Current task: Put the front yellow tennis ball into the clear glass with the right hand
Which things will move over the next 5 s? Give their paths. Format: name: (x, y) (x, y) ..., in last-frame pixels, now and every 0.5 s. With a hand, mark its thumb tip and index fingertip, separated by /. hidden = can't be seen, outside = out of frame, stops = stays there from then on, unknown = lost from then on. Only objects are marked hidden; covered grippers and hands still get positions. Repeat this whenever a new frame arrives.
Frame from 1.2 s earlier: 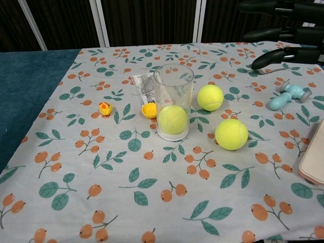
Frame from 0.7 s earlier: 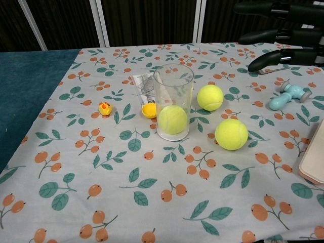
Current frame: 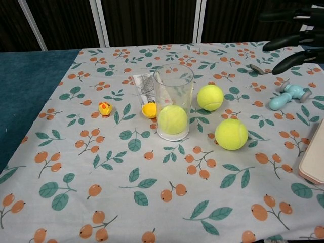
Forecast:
yellow tennis ball: (231, 134) (231, 134) (231, 134) (231, 134) (230, 132) (236, 94) (230, 36) (190, 31) (170, 55) (176, 97) (174, 98)
black and silver robot hand: outside (323, 114)/(307, 64) (295, 134)/(276, 83) (258, 156)/(238, 104) (240, 152)/(225, 110) (239, 111)/(232, 78) (231, 55)/(229, 19) (192, 49)/(191, 13) (173, 66)/(167, 27) (179, 77)/(168, 23) (229, 70)/(212, 9)

